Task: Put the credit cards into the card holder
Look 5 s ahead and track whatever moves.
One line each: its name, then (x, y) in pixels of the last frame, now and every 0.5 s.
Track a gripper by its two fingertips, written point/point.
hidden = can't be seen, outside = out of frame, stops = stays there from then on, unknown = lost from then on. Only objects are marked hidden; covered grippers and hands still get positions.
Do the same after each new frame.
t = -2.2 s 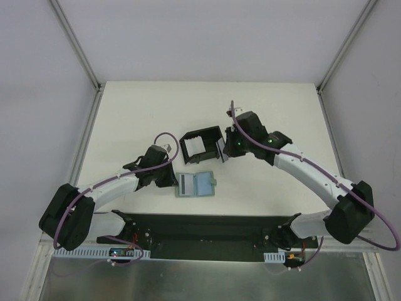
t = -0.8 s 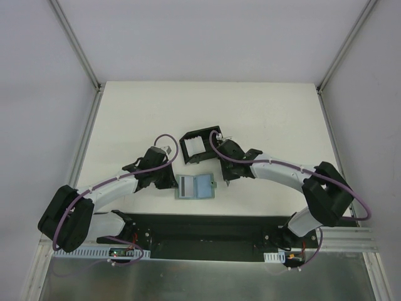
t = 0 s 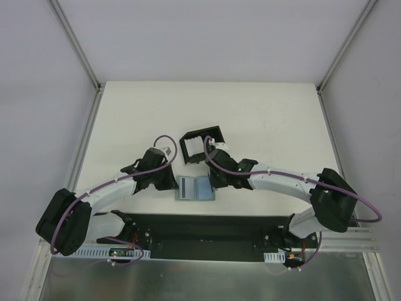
white card with black stripe: (211, 181) hidden hidden hidden hidden (189, 183) (196, 182) (193, 177) (200, 185) stops
robot's right gripper: (212, 182)/(212, 182) (212, 186)/(212, 186) (213, 186)/(213, 186) (202, 185)/(202, 185) (194, 186)/(194, 186) (188, 185)/(188, 185) (194, 184)/(194, 184) (188, 178)/(188, 178) (199, 187)/(199, 187) stops

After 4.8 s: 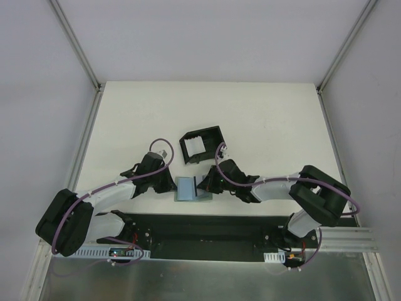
white card with black stripe: (200, 186) (202, 184) (201, 186) (200, 187) (200, 187) (199, 187) (198, 187) (192, 187) (188, 188) stops
robot's right gripper: (197, 187)/(197, 187) (200, 184)/(200, 184) (198, 188)/(198, 188) (196, 188)/(196, 188) (198, 189)/(198, 189) (194, 189)/(194, 189) (196, 186)/(202, 187) (193, 188)/(198, 189) (187, 189)/(193, 189) (193, 163)/(206, 163) (193, 143)/(207, 142)

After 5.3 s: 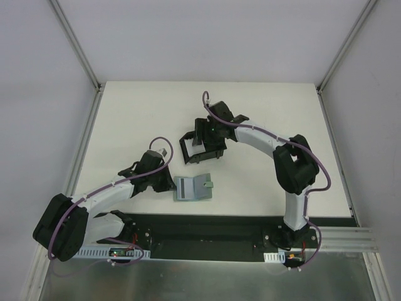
black tray of white cards: (202, 145) (202, 145) (202, 145) (202, 145) (202, 145) (202, 145) (201, 145) (200, 146) (198, 146) (196, 147) (193, 147)
robot's right gripper: (194, 144)/(208, 144) (190, 146)/(205, 147) (191, 144)/(205, 146) (190, 145)/(204, 146) (192, 143)/(203, 144) (192, 141)/(206, 142) (189, 147)/(204, 147) (191, 146)/(202, 147) (192, 146)/(200, 147) (195, 145)/(197, 145) (198, 142)/(198, 142)

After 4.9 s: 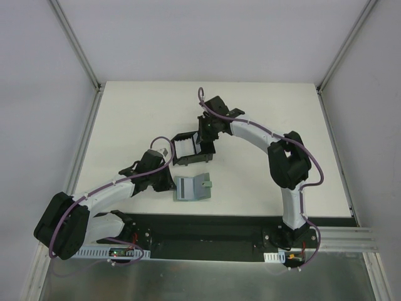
white card with black stripe: (197, 144) (202, 138) (202, 148) (192, 179) (187, 182) (185, 180) (184, 180) (184, 181) hidden hidden hidden
robot's right gripper: (197, 142)/(197, 142) (203, 136)/(203, 136) (208, 156)/(208, 156) (192, 179)/(192, 179) (188, 182)/(188, 182) (183, 179)/(183, 179) (185, 180)/(185, 180) (184, 181)/(184, 181) (181, 182)/(181, 182) (182, 183)/(182, 183) (185, 184)/(185, 184)

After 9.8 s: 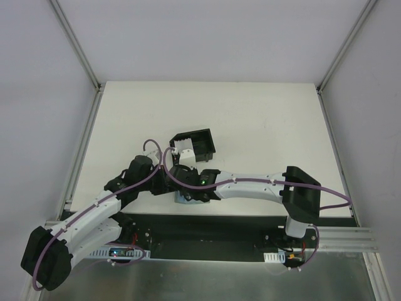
robot's left gripper: (177, 188)/(177, 188) (177, 189)/(178, 188) (176, 191)/(176, 191) (173, 195)/(173, 194) stops
robot's right gripper: (185, 185)/(185, 185) (188, 183)/(188, 183) (193, 181)/(193, 181) (199, 183)/(199, 183) (195, 188)/(195, 188) (197, 188)/(197, 188) (196, 185)/(196, 185) (195, 188)/(195, 188) (197, 188)/(197, 188) (197, 190)/(197, 190) (195, 191)/(195, 191)

